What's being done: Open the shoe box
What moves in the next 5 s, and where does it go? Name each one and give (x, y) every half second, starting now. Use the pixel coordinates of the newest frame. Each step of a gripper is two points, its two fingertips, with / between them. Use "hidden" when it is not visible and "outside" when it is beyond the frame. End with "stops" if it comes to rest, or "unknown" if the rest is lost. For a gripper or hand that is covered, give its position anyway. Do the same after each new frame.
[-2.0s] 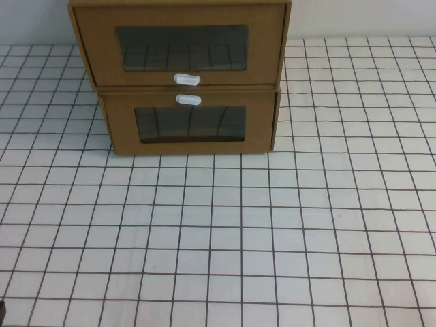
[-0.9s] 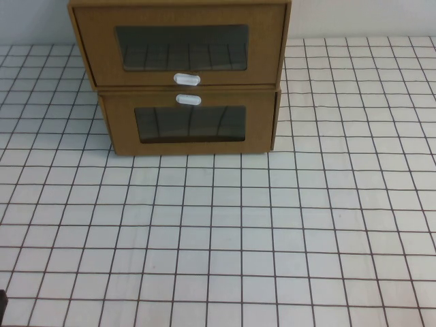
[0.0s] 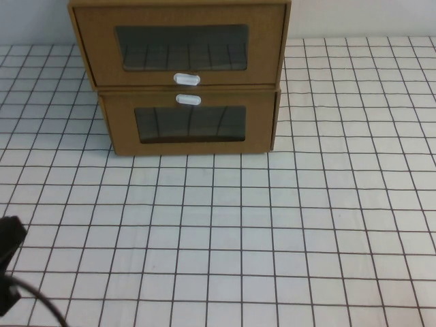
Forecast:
right gripper: outside outside outside outside outside outside (373, 138)/(375, 151) (255, 154)/(248, 182) (214, 124)/(199, 159) (194, 94)/(189, 127) (191, 83)/(186, 112)

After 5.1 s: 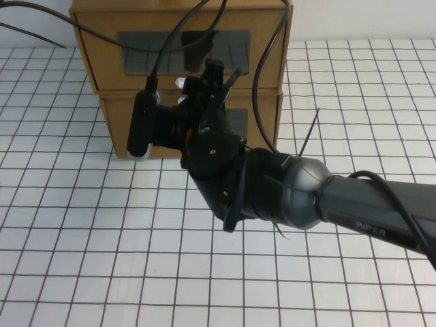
brown cardboard shoe box drawer with window: (182, 46) (182, 46) (182, 46) (182, 46) (182, 46) (182, 47) (183, 52) (181, 57) (177, 68) (175, 85) (173, 103)
right gripper: (190, 80)/(186, 109) (184, 81)/(181, 104) (187, 81)/(184, 100) (187, 80)/(185, 97) (186, 80)/(184, 95) (185, 81)/(184, 92) (184, 85)/(184, 91) (181, 96)/(180, 103) (179, 116)/(178, 123) (179, 153)/(178, 161) (179, 190)/(179, 199)

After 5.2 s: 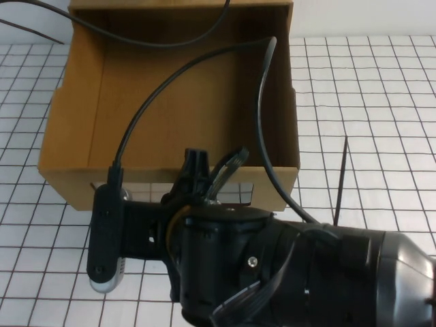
right gripper: (179, 205)/(179, 215) (276, 152)/(280, 164) (372, 99)/(380, 114) outside outside outside outside outside outside outside outside

